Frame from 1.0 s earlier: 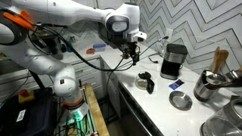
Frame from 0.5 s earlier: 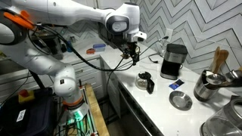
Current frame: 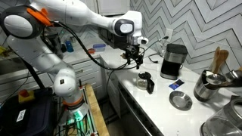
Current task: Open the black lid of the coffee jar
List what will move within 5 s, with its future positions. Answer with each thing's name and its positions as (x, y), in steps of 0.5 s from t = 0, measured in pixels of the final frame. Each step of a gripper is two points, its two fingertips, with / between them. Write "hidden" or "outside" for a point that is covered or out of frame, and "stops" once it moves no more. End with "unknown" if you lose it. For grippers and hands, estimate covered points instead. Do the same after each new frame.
gripper: (138, 69)/(130, 65) (143, 71)/(134, 69) (144, 70)/(135, 68) (144, 70)/(135, 68) (146, 71)/(137, 70) (149, 71)/(140, 71) (151, 72)/(143, 71) (151, 73)/(143, 73) (151, 74)/(143, 74) (152, 74)/(144, 73) (154, 72)/(146, 72)

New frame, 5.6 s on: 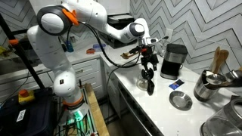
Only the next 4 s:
black coffee jar lid: (147, 74) (149, 75) (150, 76) stops
gripper: (156, 70)/(148, 71) (158, 71)/(150, 72) (160, 74)/(151, 74) (161, 75)/(152, 76) (161, 76)/(152, 76) (161, 73)/(153, 73) (160, 68)/(151, 66) (157, 57)/(148, 54) (154, 54)/(146, 51)

